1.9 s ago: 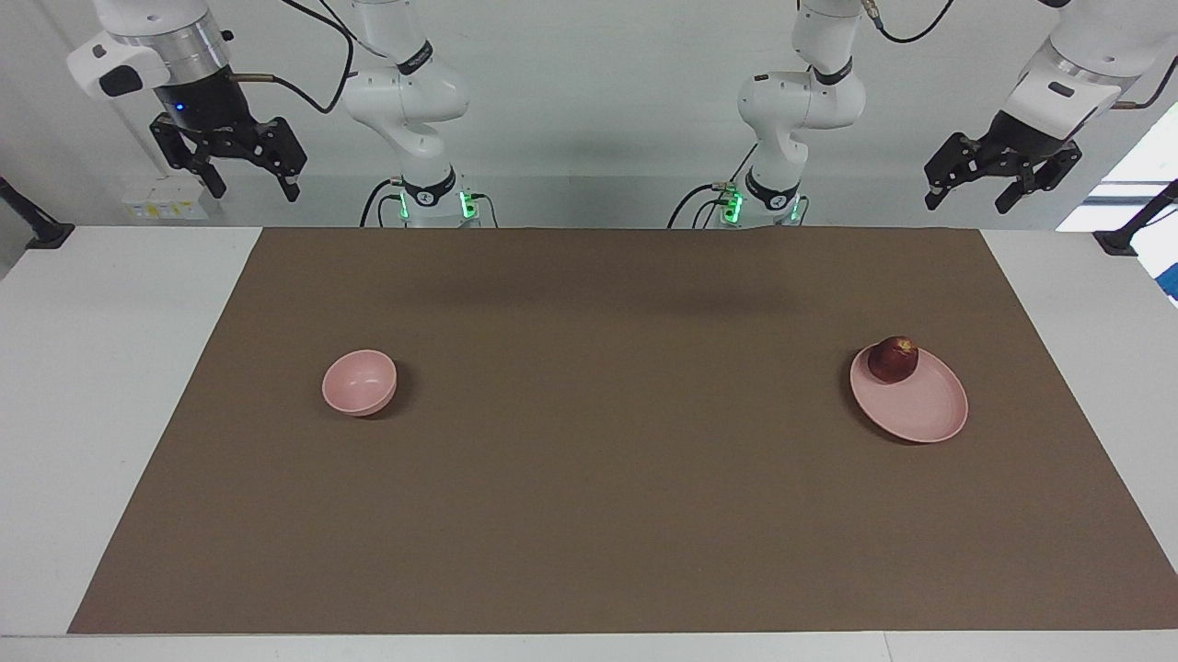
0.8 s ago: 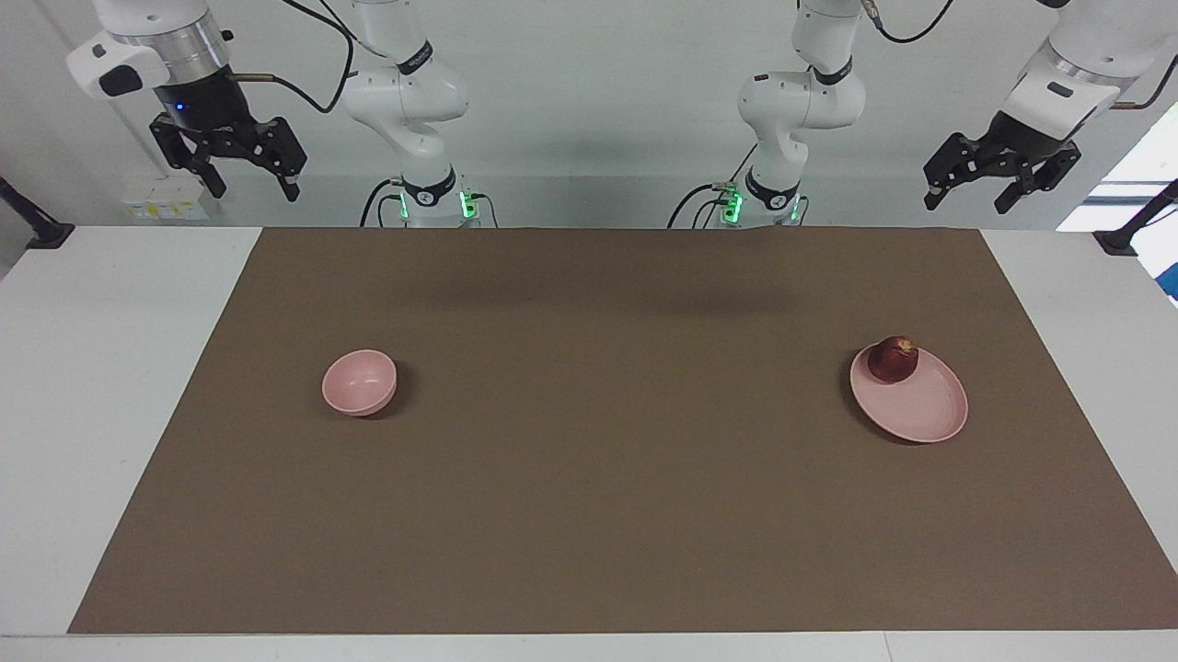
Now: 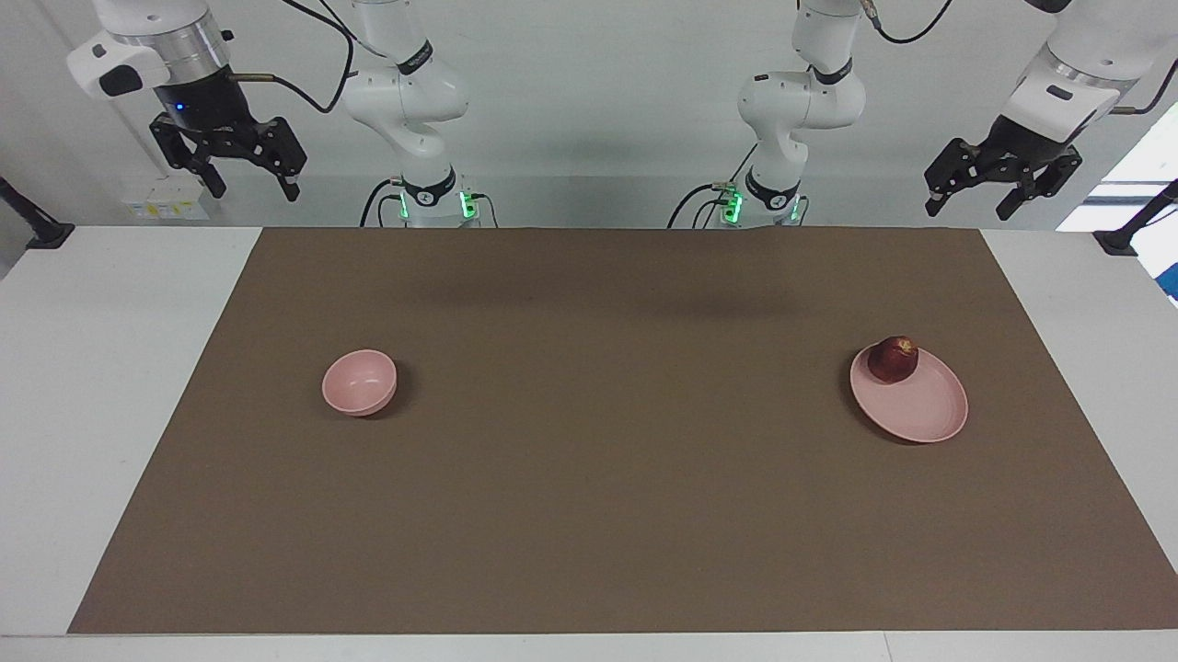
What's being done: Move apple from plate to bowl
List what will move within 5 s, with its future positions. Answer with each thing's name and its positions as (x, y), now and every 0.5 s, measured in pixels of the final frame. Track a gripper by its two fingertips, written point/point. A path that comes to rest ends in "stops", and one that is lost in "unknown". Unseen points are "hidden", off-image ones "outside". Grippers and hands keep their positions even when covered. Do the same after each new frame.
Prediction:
red apple: (893, 359) (893, 359) (893, 359) (893, 359) (893, 359) (889, 358) (844, 333) (758, 317) (716, 304) (600, 266) (567, 256)
left gripper: (219, 195)/(293, 199) (221, 195)/(294, 199) (221, 195)/(294, 199) (221, 195)/(294, 199) (221, 195)/(294, 199) (221, 195)/(295, 199) (230, 195)/(303, 198) (276, 192)/(343, 192) (321, 206)/(376, 208) (473, 268)/(485, 262) (511, 287)/(528, 280)
right gripper: (931, 215)/(1001, 219) (905, 257)/(972, 260) (896, 312)/(957, 317) (883, 334)/(940, 341) (876, 357)/(922, 362) (875, 356)/(915, 362) (835, 326)/(870, 337) (753, 310)/(782, 322) (711, 296)/(740, 310) (596, 253)/(625, 275) (564, 243)/(595, 267)

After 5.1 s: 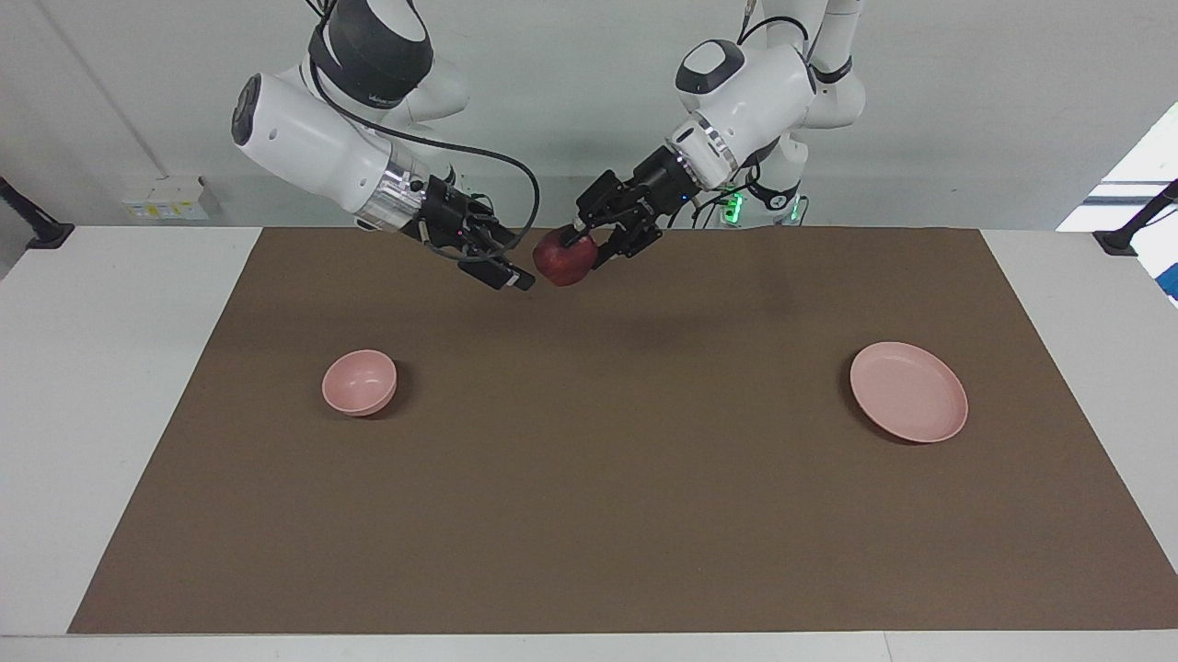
red apple: (565, 256) (569, 256) (567, 257) (567, 259) (564, 259) (500, 270) (409, 313) (362, 358) (356, 378) stops
left gripper: (513, 289)/(532, 281) (560, 287)/(578, 274) (569, 283)/(585, 270) (571, 281)/(586, 269) (569, 281)/(584, 269) (505, 290)/(523, 279) (406, 324)/(434, 321) (353, 359)/(389, 362) (344, 375)/(382, 379) stops
right gripper: (561, 243)/(593, 267) (563, 243)/(595, 267) (565, 243)/(595, 267) (565, 243)/(595, 267) (569, 237)/(600, 268) (599, 258)/(640, 282) (706, 289)/(760, 298) (823, 279)/(890, 282) (890, 235)/(964, 239) (909, 219)/(984, 223) (913, 217)/(988, 221)

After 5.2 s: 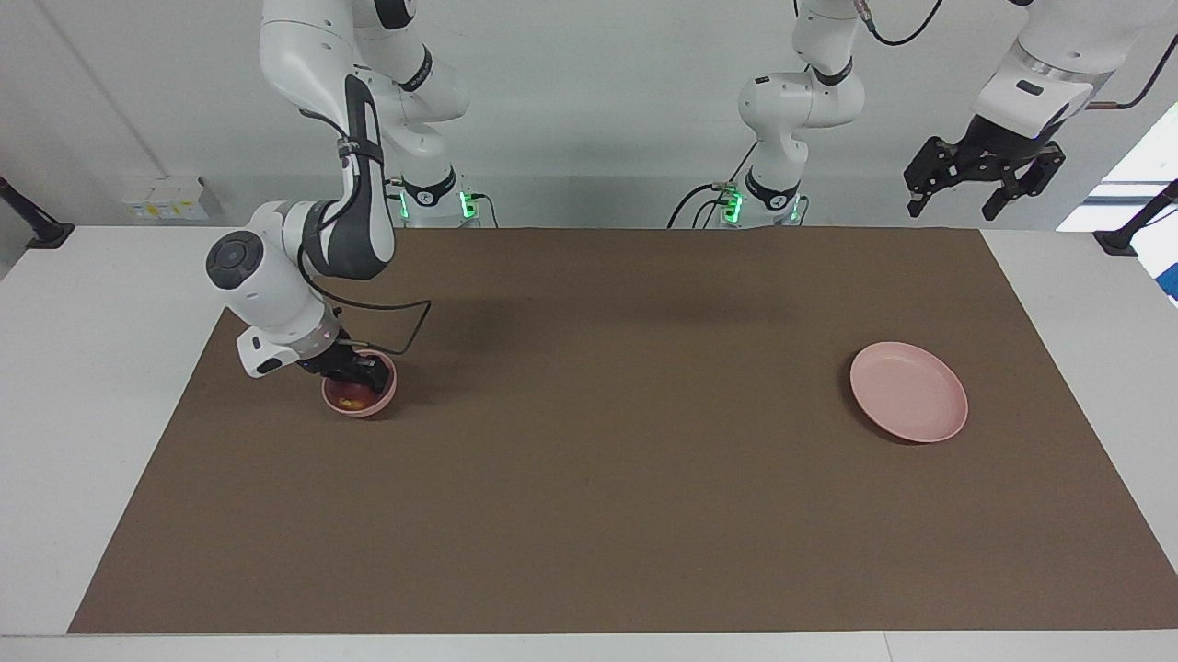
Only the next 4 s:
left gripper: (344, 384)/(383, 388) (346, 386)/(385, 390) (346, 388)/(385, 392) (340, 386)/(388, 390) (330, 379)/(384, 384) (281, 323)/(344, 331) (253, 248)/(321, 255) (239, 204)/(310, 210) (236, 188)/(309, 191)

